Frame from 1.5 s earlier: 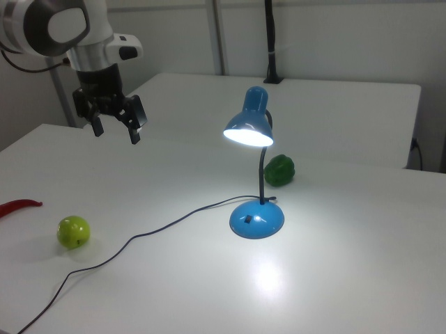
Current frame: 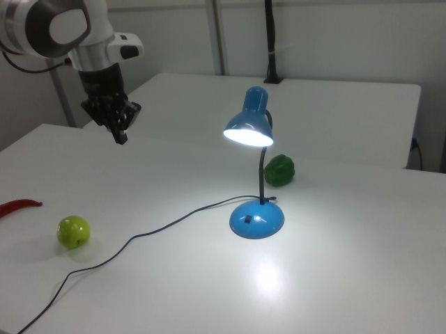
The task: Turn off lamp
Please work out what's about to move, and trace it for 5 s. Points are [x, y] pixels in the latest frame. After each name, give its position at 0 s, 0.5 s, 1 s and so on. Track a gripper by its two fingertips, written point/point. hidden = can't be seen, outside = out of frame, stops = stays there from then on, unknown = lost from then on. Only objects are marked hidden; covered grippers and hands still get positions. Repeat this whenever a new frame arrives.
gripper: [125, 142]/[121, 142] [124, 141]/[123, 141] [122, 151]/[122, 151] [138, 184]/[138, 184] [169, 215]/[168, 215] [195, 227]/[195, 227] [216, 221]/[216, 220] [231, 219]/[231, 219] [247, 218]/[247, 218] [252, 218]/[251, 218] [251, 223]/[251, 223]

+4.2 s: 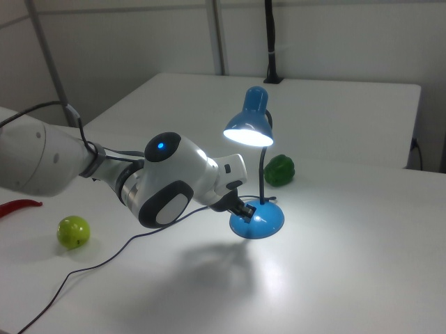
gripper: [249, 218]/[249, 218] [252, 220]/[251, 220] [250, 220]/[250, 220] [248, 217]/[248, 217] [248, 219]/[248, 219] [247, 223]/[247, 223] [244, 228]/[243, 228] [218, 230]/[217, 230] [187, 230]/[168, 222] [172, 182]/[138, 164] [137, 142]/[112, 123]

